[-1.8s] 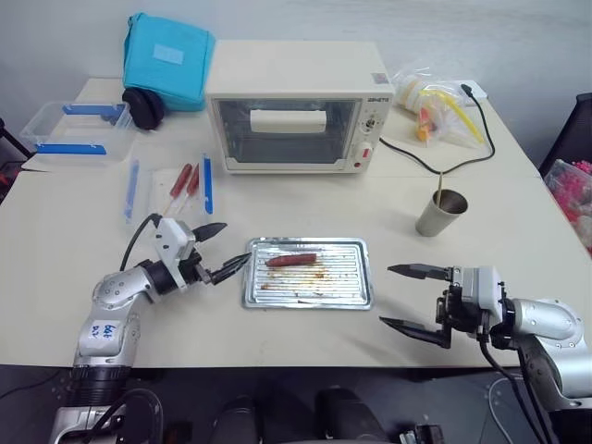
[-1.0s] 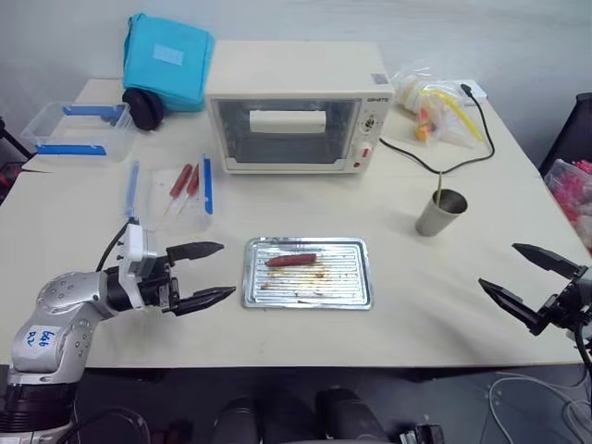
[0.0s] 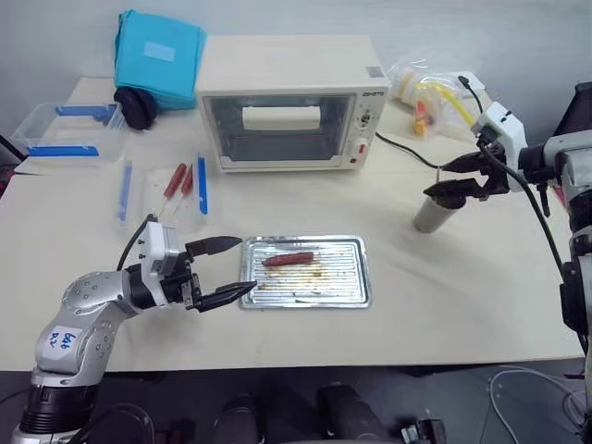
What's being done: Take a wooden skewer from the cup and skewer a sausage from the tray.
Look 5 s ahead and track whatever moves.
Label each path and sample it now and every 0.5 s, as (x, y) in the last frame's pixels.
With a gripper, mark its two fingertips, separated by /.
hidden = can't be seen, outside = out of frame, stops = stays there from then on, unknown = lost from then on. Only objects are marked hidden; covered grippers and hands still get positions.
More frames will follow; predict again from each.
wooden skewer: (437, 195) (429, 193) (423, 191) (423, 191) (420, 194) (436, 136) (374, 141) (306, 165) (306, 161) (305, 157) (247, 190)
left gripper: (243, 241)/(258, 283) (242, 241)/(258, 283) (240, 241)/(257, 283) (241, 240)/(259, 281) (240, 239)/(258, 280) (246, 228)/(263, 269) (271, 187)/(300, 223) (302, 144)/(342, 177) (302, 152)/(327, 170) (303, 159)/(312, 164) (249, 188)/(257, 193)
right gripper: (440, 167)/(423, 191) (434, 169)/(425, 183) (436, 172)/(426, 184) (421, 162)/(405, 178) (414, 169)/(411, 174) (444, 92)/(442, 97) (394, 89)/(394, 97) (335, 109)/(338, 118) (338, 129)/(339, 136) (340, 148)/(339, 153) (329, 193)/(328, 211)

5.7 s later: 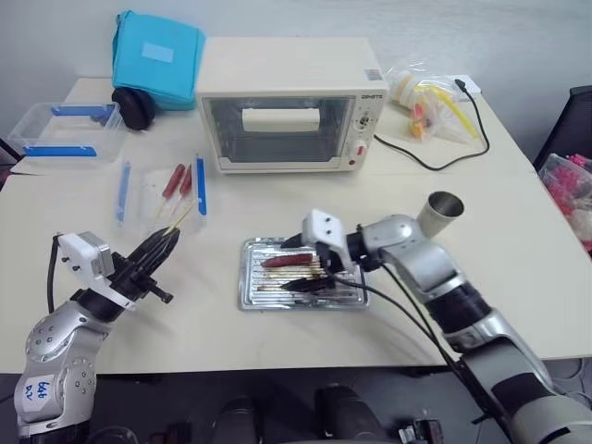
wooden skewer: (168, 231) (178, 235) (189, 243) (208, 267) (234, 290) (237, 293) (240, 292) (244, 291) (250, 290) stops
red sausage: (288, 261) (290, 261) (293, 262) (302, 261) (308, 266) (309, 269) (308, 270) (309, 271) (313, 271) stops
left gripper: (173, 227)/(180, 230) (184, 232)/(191, 236) (196, 238)/(202, 242) (216, 263)/(221, 268) (238, 287)/(242, 294) (242, 290)/(246, 297) (245, 289)/(249, 296) (249, 288)/(252, 295) (253, 288)/(257, 295) stops
right gripper: (280, 245)/(280, 287) (273, 252)/(273, 283) (278, 257)/(277, 276) (288, 259)/(286, 269) (295, 264)/(294, 276) (296, 267)/(295, 279) (295, 269)/(295, 281) (296, 270)/(296, 282) (300, 270)/(300, 282) stops

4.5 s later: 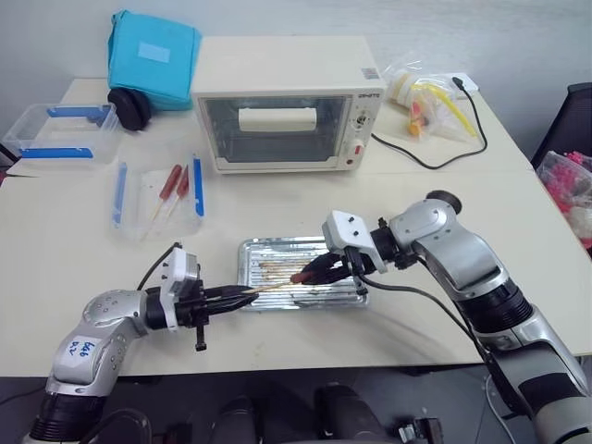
wooden skewer: (252, 291) (254, 291) (253, 290) (257, 289) (259, 291) (254, 291) (248, 287) (253, 290) (259, 289) (269, 284) (278, 280)
left gripper: (255, 288)/(259, 295) (258, 289)/(262, 296) (257, 286)/(261, 293) (261, 285)/(265, 292) (265, 289)/(268, 296) (259, 289)/(263, 296) (253, 284)/(257, 291) (257, 287)/(261, 295) (263, 285)/(266, 292) (272, 281)/(276, 288) (282, 277)/(286, 284)

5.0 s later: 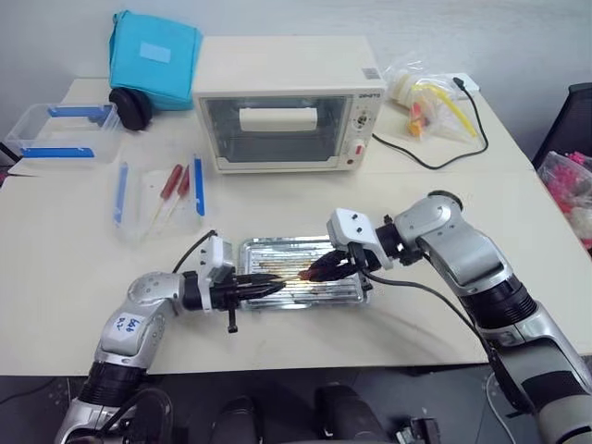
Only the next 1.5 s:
wooden skewer: (278, 280) (293, 273) (256, 267) (142, 192)
red sausage: (323, 269) (327, 265) (292, 260) (164, 157)
left gripper: (282, 277)/(286, 284) (298, 269)/(302, 277) (260, 264)/(263, 270) (145, 186)/(153, 189)
right gripper: (309, 268)/(309, 280) (314, 264)/(313, 276) (334, 266)/(344, 304) (382, 205)/(366, 251)

